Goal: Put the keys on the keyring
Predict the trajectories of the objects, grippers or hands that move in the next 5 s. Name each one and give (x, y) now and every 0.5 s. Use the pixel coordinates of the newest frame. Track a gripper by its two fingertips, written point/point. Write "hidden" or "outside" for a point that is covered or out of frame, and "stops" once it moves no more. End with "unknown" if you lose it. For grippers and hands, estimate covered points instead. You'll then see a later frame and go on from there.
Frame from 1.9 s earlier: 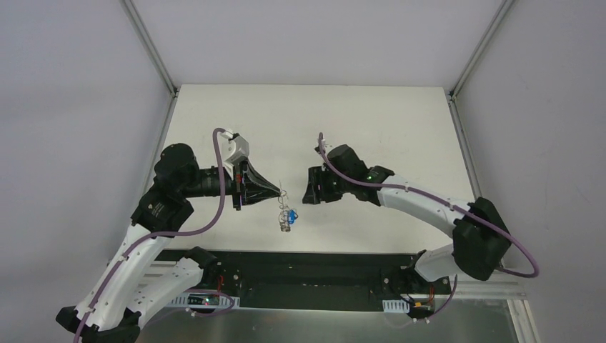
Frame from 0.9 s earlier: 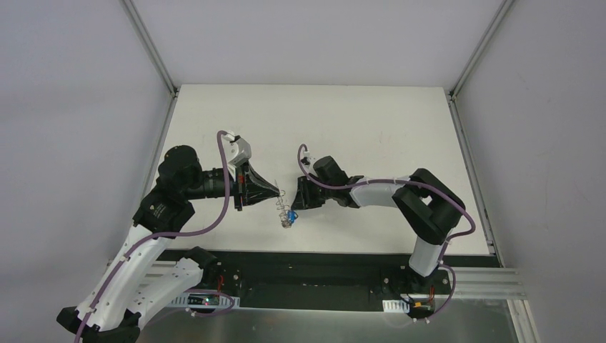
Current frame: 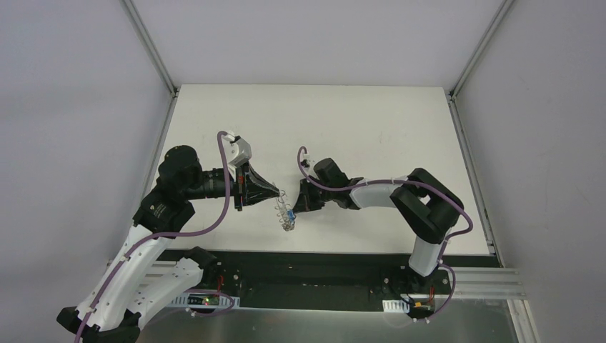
blue-headed key: (292, 216) (297, 207) (315, 205) (311, 198) (301, 201) (294, 199) (291, 202) stops
robot's right gripper: (293, 211)/(293, 211) (301, 202)/(301, 202) (320, 198)/(320, 198) (312, 192)/(312, 192) (303, 192)/(303, 192) (295, 192)/(295, 192) (290, 194)/(290, 194) stops

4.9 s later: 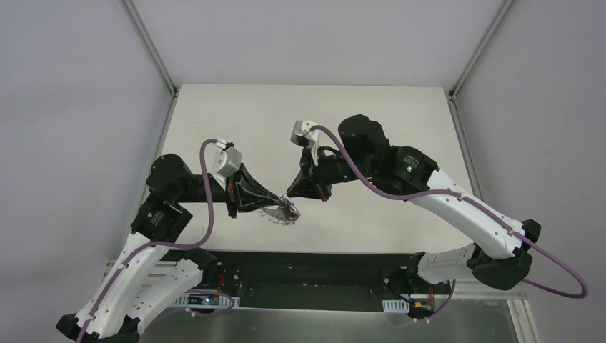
metal plate with keyrings: (278, 210) (272, 209) (293, 220) (282, 209) (279, 208) (286, 217) (287, 212) (283, 209) (286, 214) (286, 220) (284, 214)
blue-headed key: (287, 203) (283, 204) (291, 216) (288, 208) (288, 208) (286, 208) (289, 208) (291, 208) (293, 212) stops
robot's right gripper: (288, 192)/(288, 192) (284, 194)/(284, 194) (291, 205)/(292, 194) (299, 204)/(299, 190) (290, 199)/(290, 189) (285, 197)/(286, 190) (284, 198)/(284, 194) (286, 198)/(286, 198) (290, 200)/(290, 200) (290, 205)/(290, 204) (286, 202)/(286, 202)

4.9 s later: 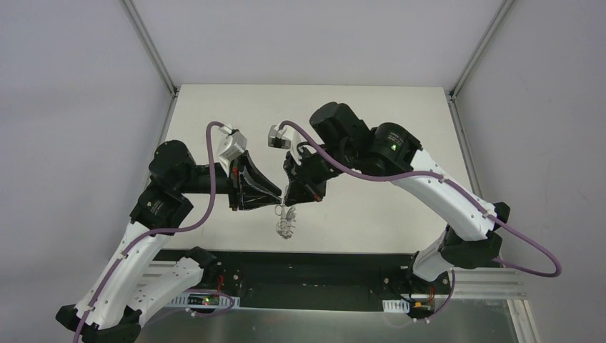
metal plate with keyrings: (285, 214) (280, 214) (280, 218) (277, 208) (276, 192) (272, 177) (268, 168) (264, 171) (257, 174) (254, 179) (256, 182)
blue-headed key: (290, 214) (287, 212) (287, 213) (284, 203) (284, 187) (275, 169) (272, 162) (268, 163) (261, 165) (258, 170) (257, 173)
robot's left gripper: (282, 193)/(282, 199) (282, 195)/(282, 198) (284, 196)/(284, 197) (281, 192)/(281, 192) (273, 172)/(273, 173) (262, 154)/(262, 154) (258, 142)/(258, 143) (250, 146)/(250, 146) (245, 150)/(245, 151) (241, 155)/(241, 156) (240, 157)/(240, 158)
robot's right gripper: (286, 202)/(286, 202) (284, 201)/(285, 201) (285, 200)/(285, 200) (292, 199)/(295, 188) (292, 184)/(296, 173) (289, 176)/(293, 163) (287, 162)/(290, 146) (277, 166)/(277, 151) (278, 167)/(276, 153) (264, 159)/(262, 145) (255, 160)/(253, 149)

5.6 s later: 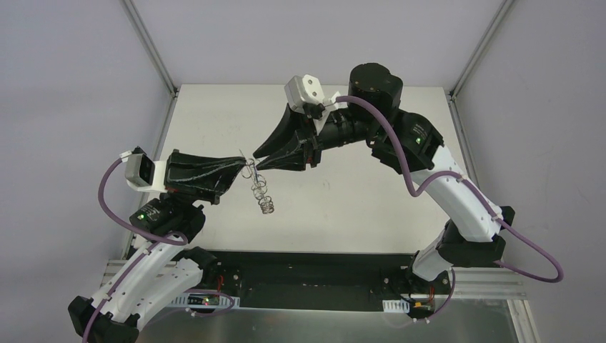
metal plate with keyrings: (259, 185) (258, 185) (256, 184) (262, 193) (281, 205) (281, 216) (281, 223) (280, 226) (280, 226) (279, 227) (275, 221)
blue-headed key: (257, 176) (257, 177) (257, 178) (269, 188) (290, 203) (292, 213) (290, 221) (290, 225) (290, 225) (287, 224) (279, 219)
robot's left gripper: (241, 157)/(241, 158) (241, 158)/(241, 159) (241, 158)/(241, 159) (247, 162)/(247, 165) (256, 180)/(257, 183) (281, 194)/(281, 199) (283, 205)/(283, 209) stops
robot's right gripper: (256, 165)/(254, 156) (255, 167)/(253, 158) (252, 164)/(252, 164) (262, 174)/(262, 174) (282, 192)/(282, 192) (296, 215)/(296, 215) (288, 213)/(288, 213) (284, 213)/(284, 213) (284, 214)/(284, 214) (285, 213)/(285, 213) (295, 209)/(296, 203)

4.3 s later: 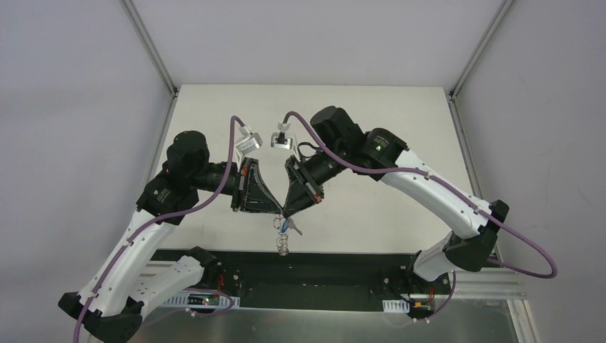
metal plate with keyrings: (281, 229) (277, 224) (272, 218) (275, 210) (273, 211) stops
blue-headed key: (290, 226) (282, 221) (275, 216) (277, 208) (278, 203) (276, 202) (277, 203) (278, 204) (275, 207) stops
robot's left gripper: (283, 209)/(283, 210) (283, 207)/(283, 208) (274, 205)/(274, 205) (271, 191)/(271, 192) stops
robot's right gripper: (284, 214)/(284, 214) (288, 211)/(289, 208) (302, 201)/(304, 193) (294, 197)/(294, 184) (283, 200)/(281, 186) (279, 197)/(277, 186) (277, 191)/(277, 191) (279, 196)/(279, 196) (273, 197)/(273, 195) (278, 194)/(278, 183) (281, 197)/(280, 186)

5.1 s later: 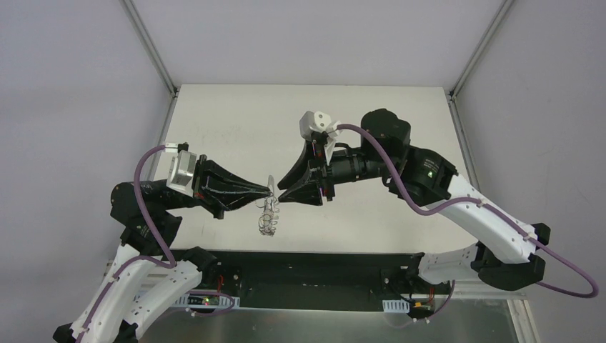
metal plate with keyrings: (269, 207) (269, 208) (268, 209) (268, 211) (282, 224) (283, 230) (281, 233) (279, 233) (278, 231) (276, 215) (269, 196)
blue-headed key: (272, 207) (271, 208) (270, 209) (270, 210) (286, 223) (290, 230) (286, 231) (283, 232) (281, 231) (274, 218) (271, 201)
robot's left gripper: (269, 190)/(269, 191) (269, 190)/(269, 191) (269, 190)/(269, 191) (268, 192)/(268, 192) (268, 198)/(268, 201) (278, 205)/(277, 209) (280, 212)/(279, 215) (280, 214)/(279, 215) (280, 214)/(280, 214) (267, 203)/(267, 204) (263, 181)/(263, 181)
robot's right gripper: (278, 198)/(277, 187) (270, 201)/(270, 192) (269, 202)/(268, 196) (267, 198)/(267, 198) (282, 211)/(282, 211) (287, 220)/(287, 220) (282, 219)/(282, 219) (281, 221)/(281, 221) (282, 222)/(282, 219) (303, 206)/(304, 193) (285, 194)/(286, 180)

